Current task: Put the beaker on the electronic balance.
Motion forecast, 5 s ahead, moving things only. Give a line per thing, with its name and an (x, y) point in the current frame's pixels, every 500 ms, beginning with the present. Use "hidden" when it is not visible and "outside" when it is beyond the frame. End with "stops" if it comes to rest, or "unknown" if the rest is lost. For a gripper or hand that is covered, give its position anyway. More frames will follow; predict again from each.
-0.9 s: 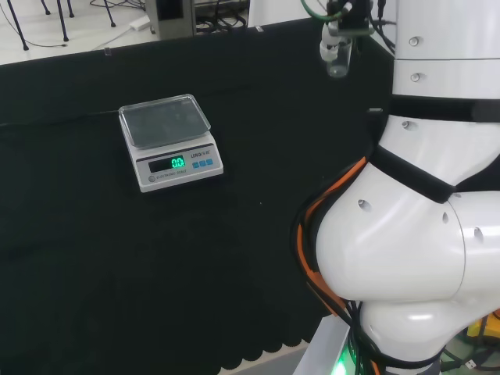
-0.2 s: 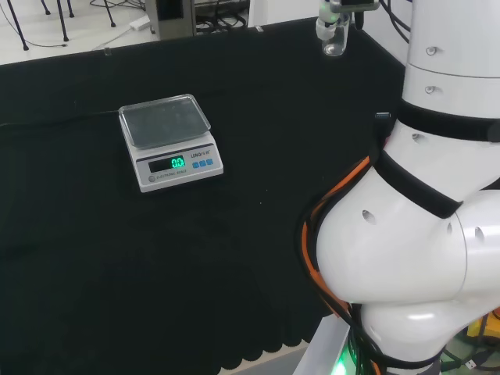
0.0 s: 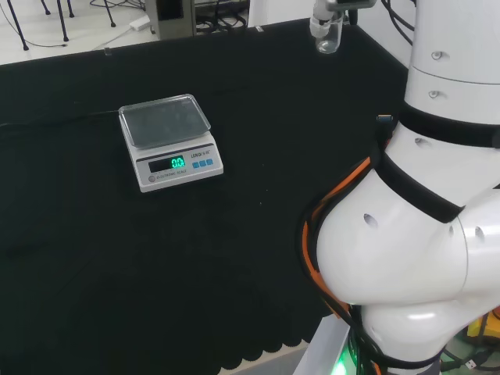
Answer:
clear glass beaker: (328, 33) (281, 27) (228, 43) (202, 58) (176, 73) (150, 88) (156, 97) (161, 105) (162, 110) (162, 115) (161, 119)
robot's hand: (318, 27) (275, 21) (221, 36) (175, 50) (145, 62) (139, 83) (150, 97) (153, 102) (153, 104) (152, 108) (150, 111)

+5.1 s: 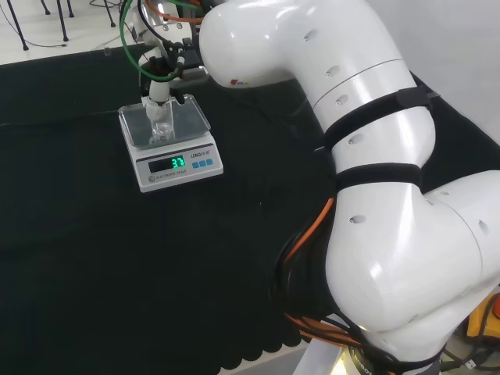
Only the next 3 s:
robot's hand: (150, 112) (150, 113) (149, 109) (149, 120) (129, 67) (145, 56) (192, 67)

